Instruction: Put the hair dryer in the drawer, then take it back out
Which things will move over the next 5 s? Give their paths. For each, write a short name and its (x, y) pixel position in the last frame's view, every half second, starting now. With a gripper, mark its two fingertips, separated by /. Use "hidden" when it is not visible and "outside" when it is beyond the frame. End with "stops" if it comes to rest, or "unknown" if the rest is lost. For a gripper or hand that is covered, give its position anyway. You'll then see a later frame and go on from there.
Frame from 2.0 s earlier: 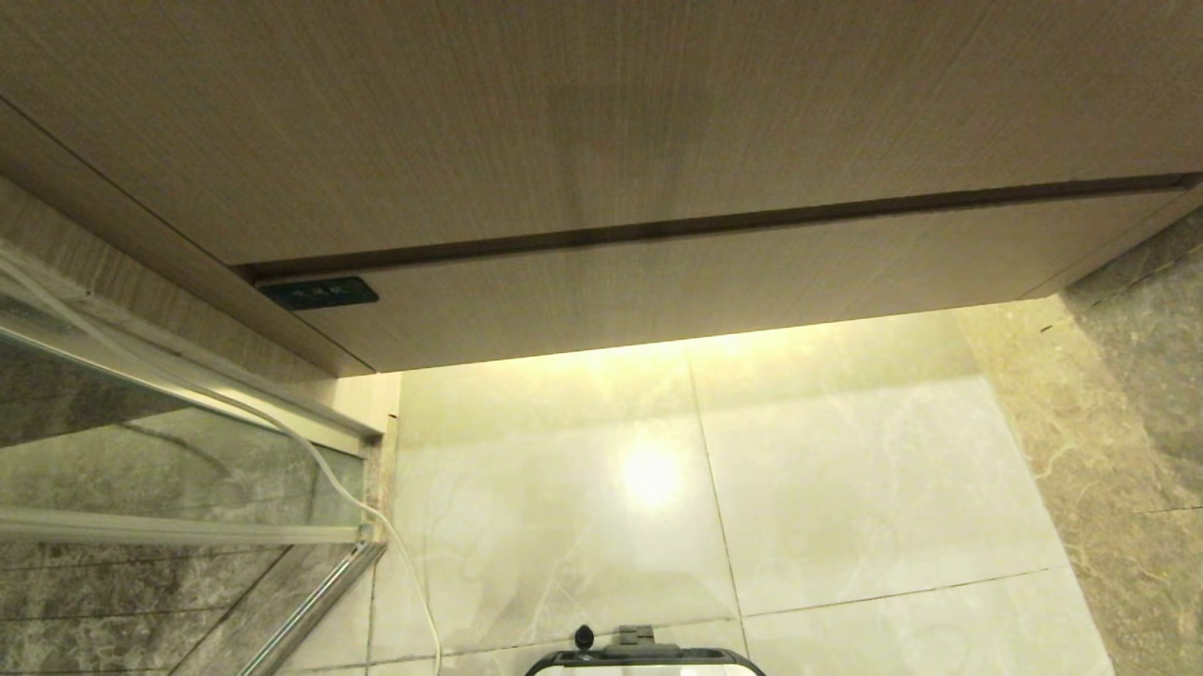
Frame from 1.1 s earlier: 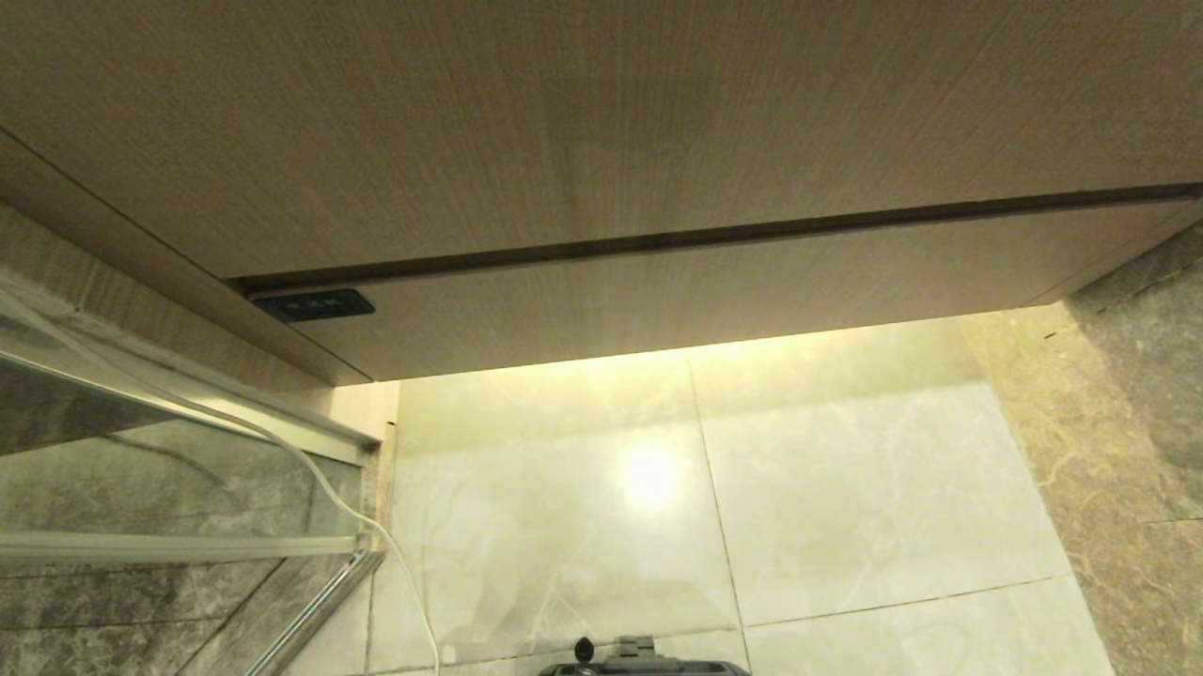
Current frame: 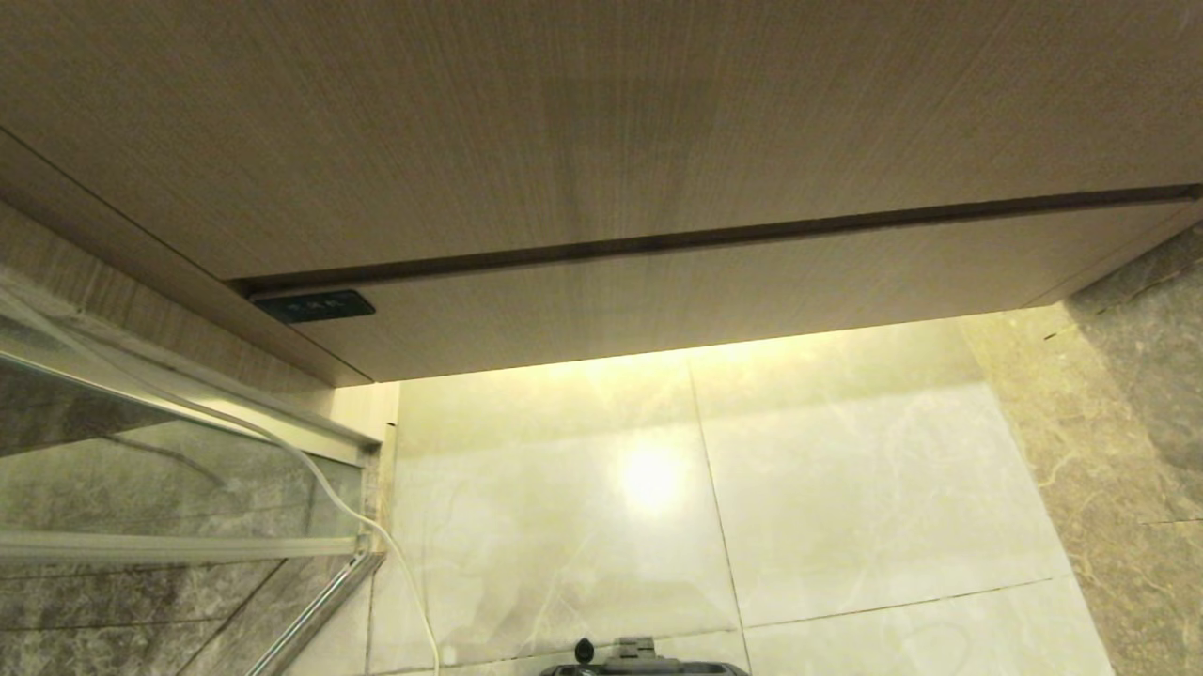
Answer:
robot's right gripper: outside outside outside (1149, 410)/(1162, 354) (968, 449)/(994, 334) (859, 372)/(894, 243) (844, 362)/(862, 243) (839, 352)/(843, 239) (829, 355)/(831, 248) (811, 332)/(822, 228) (802, 329)/(814, 228)

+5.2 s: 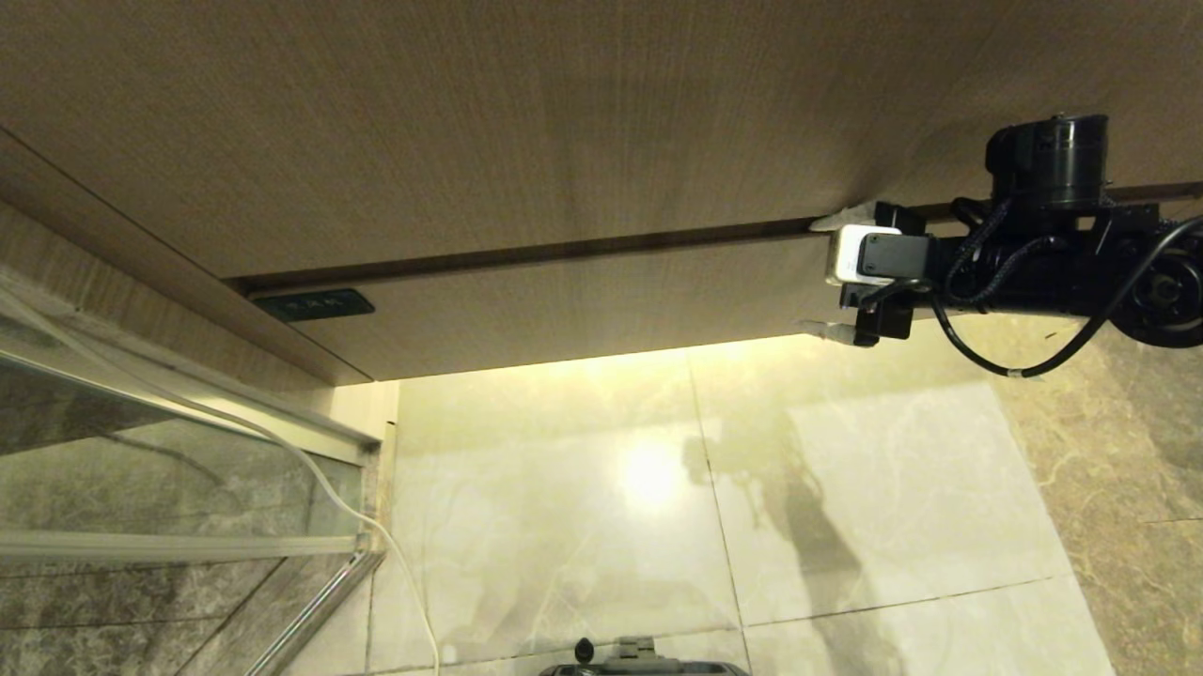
light wooden drawer: (714, 289) (714, 289) (715, 299) (719, 334) (722, 353) (723, 359) (731, 400) (741, 455) (743, 463) (746, 472) (746, 473)
robot's right gripper: (796, 325)/(810, 225) (796, 347)/(806, 251) (815, 374)/(826, 281) (829, 400)/(836, 306) (846, 423)/(849, 326) (912, 473)/(913, 365) (953, 498)/(960, 383) (1060, 592)/(1054, 446) (1122, 577)/(1138, 458) (1152, 507)/(1153, 503) (1182, 441)/(1185, 438)

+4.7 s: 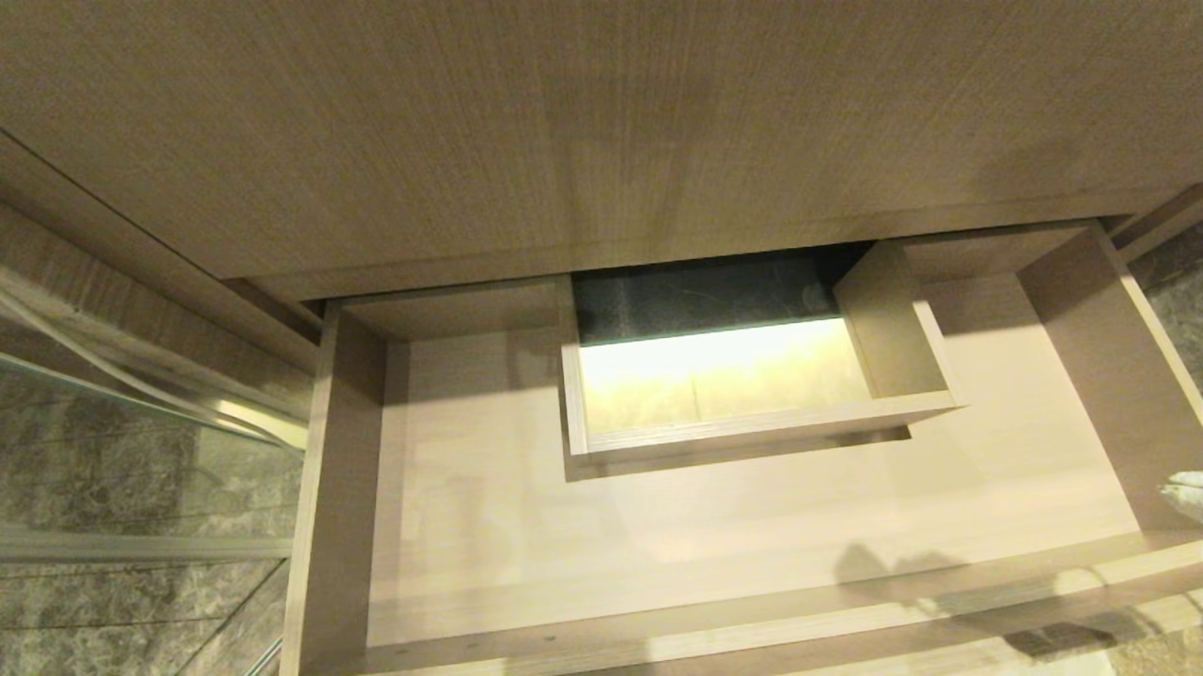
robot's right gripper: (1154, 490)/(1155, 487) outside outside outside outside stops

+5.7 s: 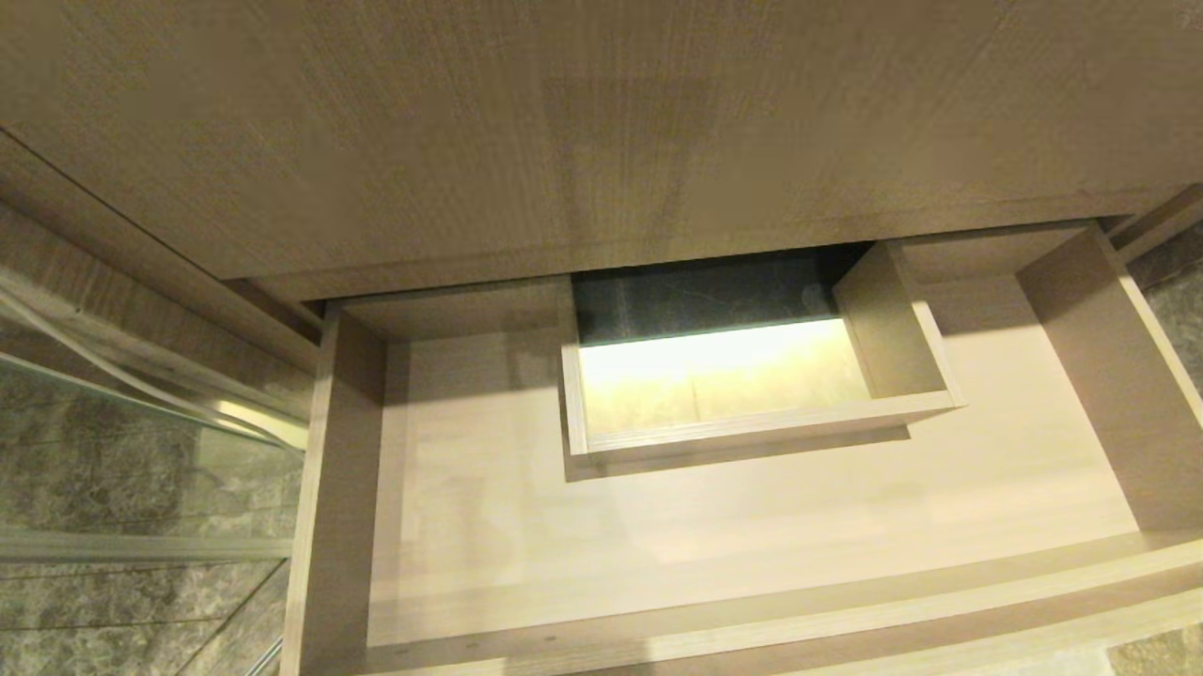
light wooden drawer: (746, 473) (746, 473) (746, 473) (746, 473) (743, 475) (739, 476) (732, 482) (724, 488) (716, 491) stops

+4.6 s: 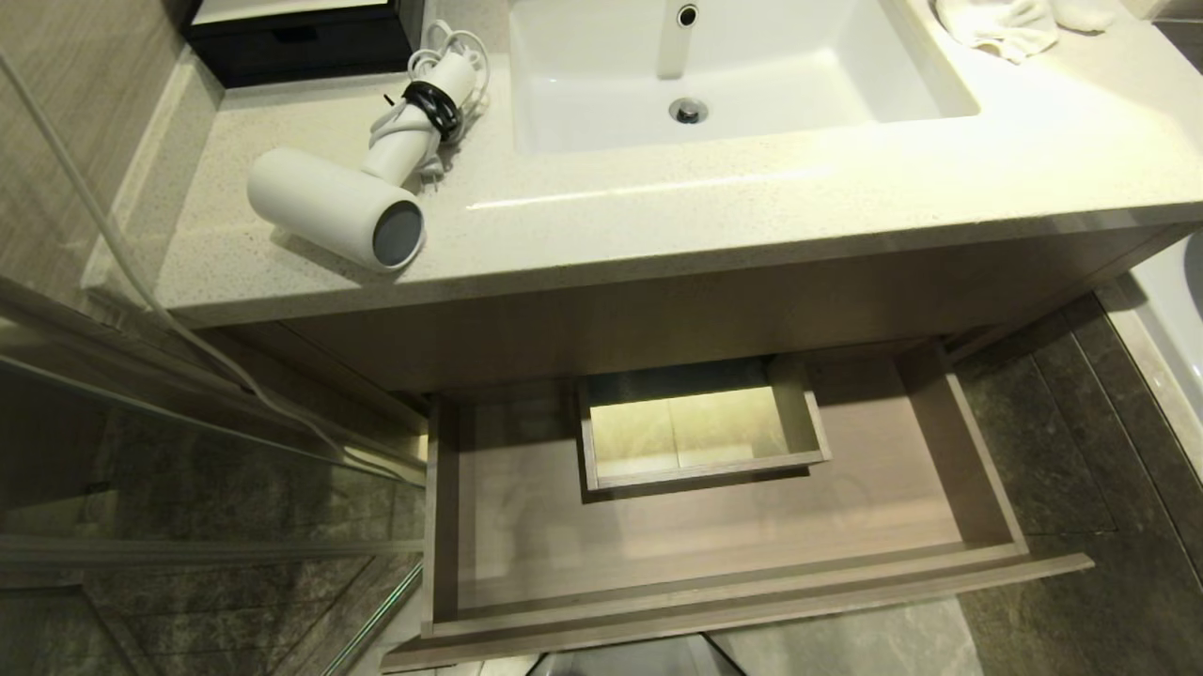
light wooden drawer: (710, 496) (716, 497) (716, 498) (718, 486) (741, 449) (731, 453) (733, 453) (768, 461) (804, 470) (823, 478) (886, 510)

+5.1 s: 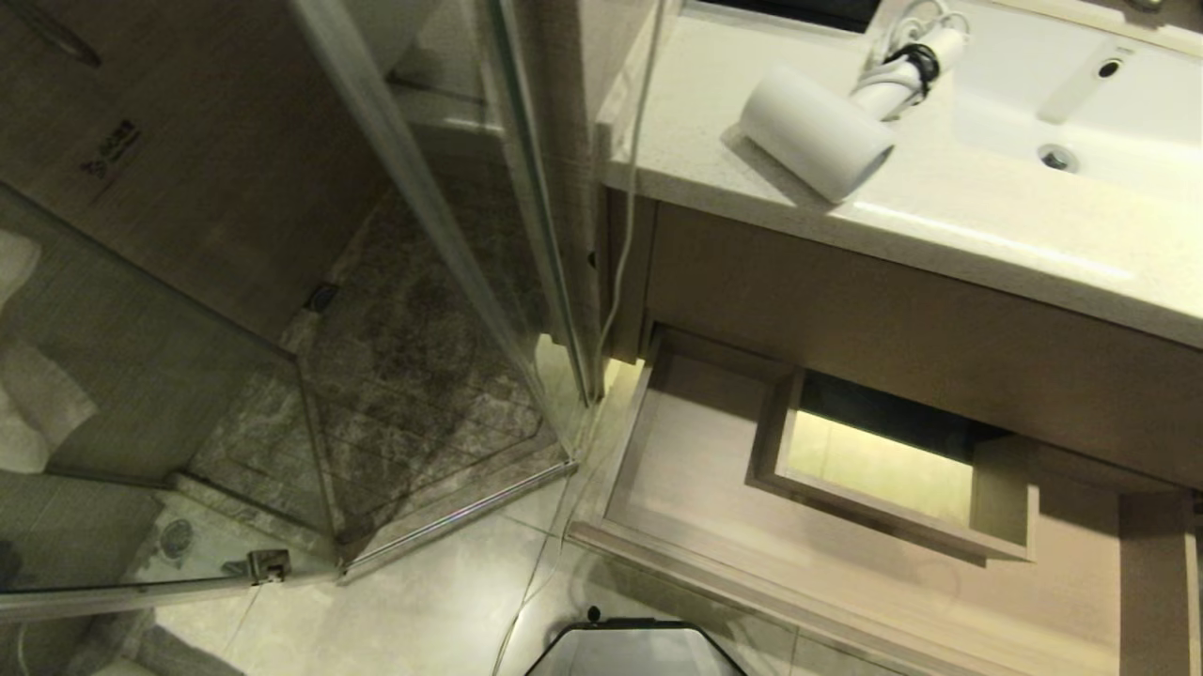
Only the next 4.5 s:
light wooden drawer: (895, 515) (910, 533) (925, 551) (928, 589) (929, 629) (931, 667) stops

